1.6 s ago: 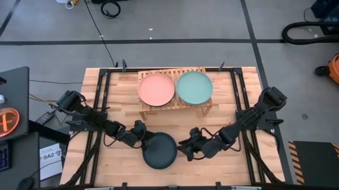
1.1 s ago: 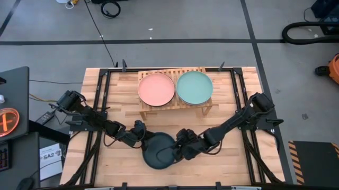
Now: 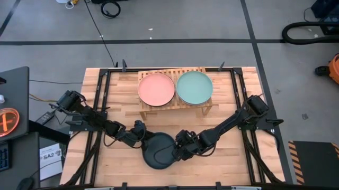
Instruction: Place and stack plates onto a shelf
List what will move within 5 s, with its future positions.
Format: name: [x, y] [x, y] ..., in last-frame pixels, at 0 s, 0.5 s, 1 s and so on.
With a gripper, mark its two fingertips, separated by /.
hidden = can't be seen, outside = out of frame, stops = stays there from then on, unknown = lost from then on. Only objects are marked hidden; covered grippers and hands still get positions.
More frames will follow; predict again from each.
dark gray plate: [159, 150] [160, 150] [160, 150] [160, 151] [162, 154] [159, 153] [156, 153] [153, 153] [147, 154] [142, 154] [143, 126]
robot's left gripper: [155, 134]/[155, 135] [155, 134]/[155, 135] [155, 135]/[155, 135] [155, 135]/[156, 136] [154, 135]/[156, 139] [154, 139]/[155, 143] [149, 138]/[150, 142] [142, 138]/[142, 143] [132, 139]/[132, 144] [124, 145]/[123, 149] [126, 142]/[125, 147]
robot's right gripper: [174, 148]/[178, 144] [175, 147]/[177, 145] [176, 145]/[177, 144] [176, 144]/[176, 144] [176, 144]/[176, 144] [176, 144]/[176, 144] [171, 142]/[171, 142] [164, 138]/[164, 138] [160, 136]/[160, 136] [152, 137]/[152, 137] [147, 124]/[147, 124]

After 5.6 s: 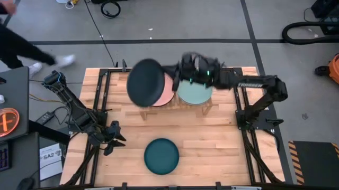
dark gray plate: [146, 83] [150, 81] [153, 85] [155, 88] stops
robot's left gripper: [126, 141]/[125, 146] [126, 141]/[125, 146] [126, 141]/[125, 146] [126, 141]/[125, 146] [126, 141]/[125, 146] [126, 141]/[126, 146] [132, 137]/[132, 141] [141, 138]/[140, 143] [148, 138]/[149, 143] [145, 140]/[147, 144] [147, 143]/[149, 147]
robot's right gripper: [160, 69]/[160, 69] [163, 63]/[163, 63] [163, 71]/[163, 71] [165, 73]/[166, 73] [165, 73]/[166, 72] [164, 74]/[167, 71] [162, 87]/[164, 83] [170, 117]/[170, 111] [182, 135]/[183, 129] [186, 141]/[188, 136] [185, 145]/[187, 140]

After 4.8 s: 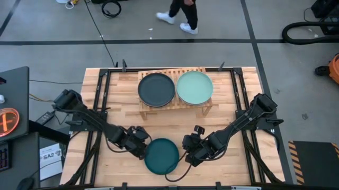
dark teal plate: [162, 156] [160, 157] [159, 158] [159, 155] [160, 152] [161, 151] [162, 151] [163, 150] [164, 149] [165, 148] [166, 147]
robot's left gripper: [145, 141]/[147, 145] [148, 142]/[150, 146] [148, 144]/[149, 145] [152, 141]/[152, 141] [153, 136]/[153, 136] [155, 135]/[155, 135] [155, 135]/[155, 135] [157, 134]/[157, 134] [157, 134]/[157, 134] [156, 133]/[158, 136] [154, 136]/[156, 140]
robot's right gripper: [185, 145]/[187, 140] [185, 145]/[186, 139] [184, 145]/[186, 140] [180, 148]/[182, 143] [171, 142]/[173, 137] [165, 137]/[167, 132] [168, 139]/[170, 133] [172, 139]/[174, 135] [173, 135]/[173, 135] stops

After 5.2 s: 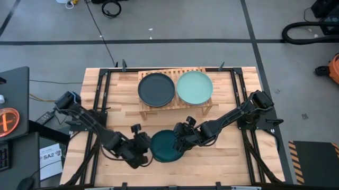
dark teal plate: [167, 146] [170, 149] [172, 137] [186, 100] [195, 83] [195, 84] stops
robot's left gripper: [151, 139]/[152, 144] [134, 141]/[134, 146] [136, 136]/[135, 141] [142, 135]/[141, 140] [142, 134]/[141, 139] [142, 134]/[141, 139] [142, 134]/[141, 139] [142, 134]/[141, 139] [142, 134]/[141, 139] [148, 126]/[147, 131] [143, 106]/[143, 111]
robot's right gripper: [175, 132]/[175, 132] [175, 138]/[175, 138] [179, 121]/[179, 121] [202, 77]/[202, 76] [208, 73]/[208, 73] [206, 74]/[207, 74] [206, 75]/[207, 74] [204, 75]/[209, 73] [206, 72]/[210, 69] [189, 76]/[192, 72] [191, 98]/[192, 92]

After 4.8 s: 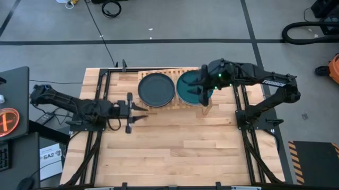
robot's left gripper: [149, 112]/[149, 116] [134, 106]/[133, 111] [133, 109]/[132, 114] [130, 108]/[130, 113] [131, 109]/[131, 114] [132, 109]/[131, 114] [132, 109]/[131, 114] [132, 109]/[132, 114] [132, 110]/[132, 114] [132, 105]/[133, 109] [132, 104]/[133, 107]
robot's right gripper: [187, 91]/[188, 85] [196, 98]/[197, 92] [208, 101]/[207, 95] [215, 105]/[214, 100] [219, 106]/[218, 101] [219, 108]/[217, 103] [214, 112]/[213, 106] stops

